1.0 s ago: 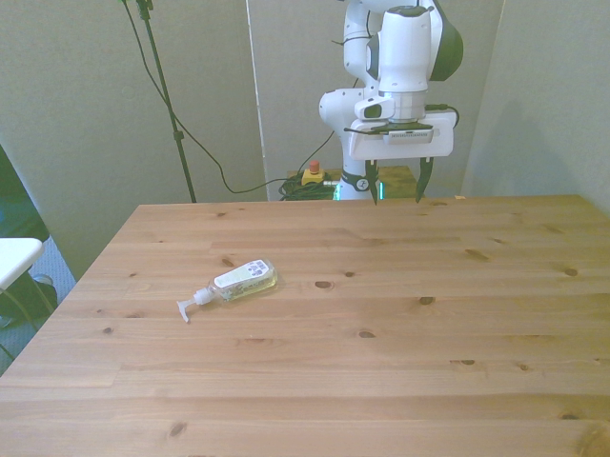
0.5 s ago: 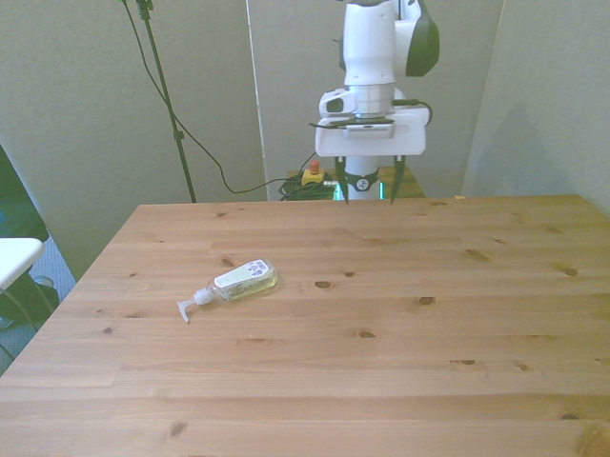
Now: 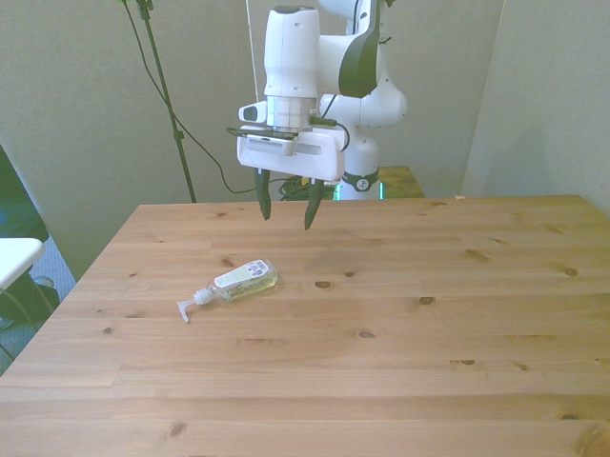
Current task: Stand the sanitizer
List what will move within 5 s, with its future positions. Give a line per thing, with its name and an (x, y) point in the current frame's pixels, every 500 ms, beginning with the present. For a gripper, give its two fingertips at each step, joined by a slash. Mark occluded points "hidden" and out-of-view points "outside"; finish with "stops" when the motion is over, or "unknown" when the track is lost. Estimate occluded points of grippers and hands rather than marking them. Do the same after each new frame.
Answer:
clear sanitizer pump bottle: (236, 284) (236, 284) (236, 284) (236, 284) (236, 284) (236, 282) (229, 279) (247, 280) (288, 292) (302, 299) (306, 297)
robot gripper: (267, 220)/(307, 229) (212, 254)/(242, 273) (191, 281)/(216, 304) (189, 290)/(211, 314) (189, 296)/(206, 315) (191, 300)/(204, 312) (191, 279)/(202, 288) (221, 257)/(234, 267) (269, 260)/(284, 271) (284, 267)/(299, 277) (282, 268)/(304, 282)

